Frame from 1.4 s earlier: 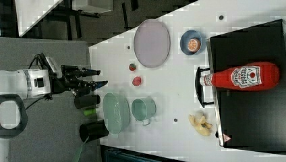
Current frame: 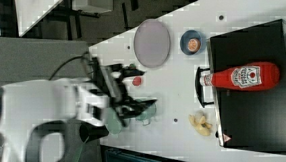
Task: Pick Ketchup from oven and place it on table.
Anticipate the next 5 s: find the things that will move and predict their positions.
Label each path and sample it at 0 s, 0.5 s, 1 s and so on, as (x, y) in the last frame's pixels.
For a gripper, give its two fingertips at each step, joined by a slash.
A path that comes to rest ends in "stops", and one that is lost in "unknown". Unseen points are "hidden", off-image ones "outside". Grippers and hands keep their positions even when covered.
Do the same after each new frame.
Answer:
red ketchup bottle: (243, 77) (243, 77) (242, 78) (241, 79) (228, 77) (207, 73) (185, 70) (156, 72) (127, 75) (132, 81) (155, 89)
black robot gripper: (145, 72)/(157, 100) (203, 70)/(211, 102) (220, 68)/(227, 99) (232, 67)/(238, 96) (224, 64)/(229, 92) (203, 61)/(208, 87) (182, 59)/(187, 82) (154, 63)/(161, 82) (126, 68)/(135, 82) (130, 76)/(141, 87) (153, 85)/(163, 96)

